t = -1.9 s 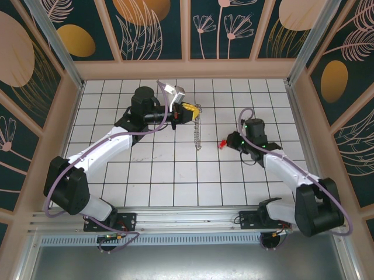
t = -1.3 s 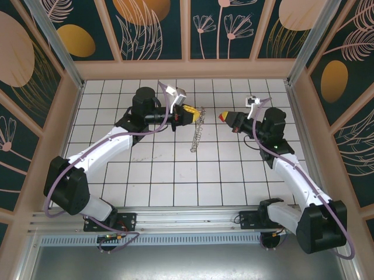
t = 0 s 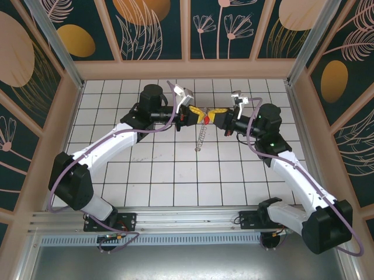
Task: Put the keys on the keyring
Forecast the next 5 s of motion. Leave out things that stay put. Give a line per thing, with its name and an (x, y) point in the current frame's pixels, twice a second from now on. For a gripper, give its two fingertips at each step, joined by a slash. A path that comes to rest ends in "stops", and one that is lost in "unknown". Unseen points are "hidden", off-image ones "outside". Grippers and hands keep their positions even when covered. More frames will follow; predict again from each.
robot's left gripper: (203, 115)/(204, 116) (204, 116)/(204, 116) (203, 116)/(203, 116) (203, 114)/(203, 114) (204, 114)/(204, 114) (204, 113)/(204, 113) (204, 113)/(204, 113) (206, 114)/(206, 115) (207, 113)/(207, 114) (206, 113)/(206, 113) (192, 96)/(198, 106)
robot's right gripper: (209, 113)/(209, 113) (208, 114)/(208, 114) (208, 113)/(208, 113) (210, 114)/(210, 114) (212, 115)/(212, 115) (214, 115)/(218, 113) (216, 115)/(219, 112) (213, 112)/(216, 108) (209, 114)/(210, 112) (210, 112)/(210, 112) (209, 100)/(209, 100)

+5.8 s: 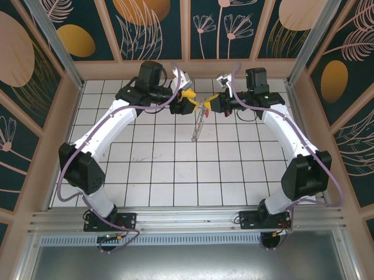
red-headed key: (207, 113) (207, 111) (207, 111) (207, 112) (206, 113) (207, 114) (206, 109) (205, 106) stops
robot's left gripper: (194, 96)/(198, 105) (199, 101)/(201, 109) (200, 101)/(201, 108) (202, 101)/(202, 106) (202, 103)/(202, 103) (203, 107)/(203, 107) (201, 100)/(201, 100) (201, 98)/(201, 98) stops
robot's right gripper: (205, 104)/(205, 104) (205, 102)/(205, 102) (205, 103)/(205, 103) (205, 103)/(205, 103) (205, 103)/(205, 103) (207, 103)/(208, 99) (214, 105)/(217, 104) (206, 108)/(209, 105) (201, 106)/(203, 103) (200, 108)/(200, 107) (204, 115)/(207, 112)

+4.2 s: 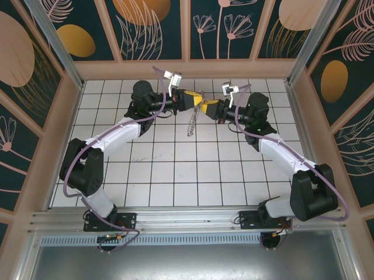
robot's right gripper: (201, 105)/(202, 104) (199, 110)/(201, 109) (212, 110)/(216, 107) (208, 102)/(211, 100) (206, 102)/(206, 101) (204, 102)/(204, 102) (201, 109)/(202, 107) (215, 97)/(217, 95) (207, 92)/(209, 92) (204, 92)/(206, 92) (203, 91)/(205, 92)

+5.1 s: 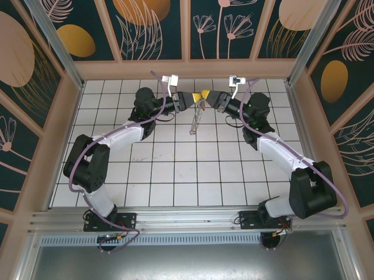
robot's left gripper: (199, 96)/(199, 96) (199, 96)/(199, 96) (199, 96)/(199, 96) (199, 96)/(199, 96) (199, 96)/(199, 96) (198, 96)/(200, 97) (196, 86)/(199, 90) (200, 98)/(202, 100) (201, 99)/(203, 100) stops
robot's right gripper: (203, 91)/(205, 92) (202, 92)/(204, 92) (201, 97)/(203, 97) (204, 95)/(206, 95) (201, 96)/(202, 96) (206, 96)/(206, 96) (209, 99)/(209, 99) (206, 103)/(206, 103) stops

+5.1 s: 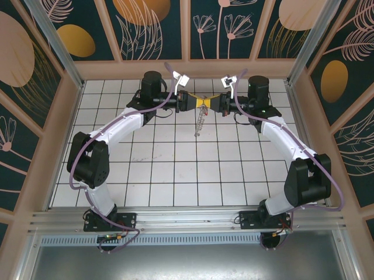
large metal keyring with small rings: (201, 116) (205, 118) (208, 120) (201, 116) (202, 114) (202, 112) (190, 111) (208, 116) (204, 111) (201, 107) (201, 114)
red-headed key: (206, 111) (207, 111) (208, 110) (209, 107) (207, 104) (208, 101) (203, 103) (209, 103) (206, 102) (203, 101) (203, 107)
robot's left gripper: (201, 101)/(202, 102) (202, 102)/(202, 102) (205, 102)/(205, 103) (204, 97)/(204, 97) (204, 96)/(204, 96) (204, 95)/(204, 95) (203, 94)/(203, 94) (202, 95)/(202, 95) (202, 93)/(202, 93) stops
robot's right gripper: (205, 102)/(205, 102) (205, 101)/(205, 101) (214, 100)/(217, 98) (214, 110)/(220, 108) (205, 108)/(212, 105) (205, 108)/(205, 108) (199, 110)/(199, 110) (203, 115)/(207, 112) (216, 96)/(219, 95) (212, 90)/(213, 89) (207, 92)/(208, 92)

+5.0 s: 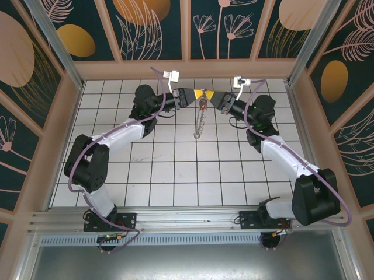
large metal keyring with small rings: (201, 114) (202, 111) (203, 109) (198, 112) (200, 112) (199, 110) (201, 112) (201, 116) (199, 121) (199, 119) (198, 118)
robot's left gripper: (201, 92)/(201, 92) (201, 92)/(201, 92) (201, 92)/(201, 92) (201, 92)/(201, 92) (201, 91)/(201, 91) (200, 92)/(201, 92) (194, 84)/(196, 86) (197, 95)/(199, 96) (197, 98)/(199, 99) (199, 99)/(200, 100) (201, 99)/(201, 99)
robot's right gripper: (207, 92)/(208, 92) (204, 92)/(205, 92) (206, 91)/(208, 91) (204, 92)/(205, 92) (204, 91)/(204, 91) (205, 91)/(205, 91) (204, 97)/(204, 97) stops

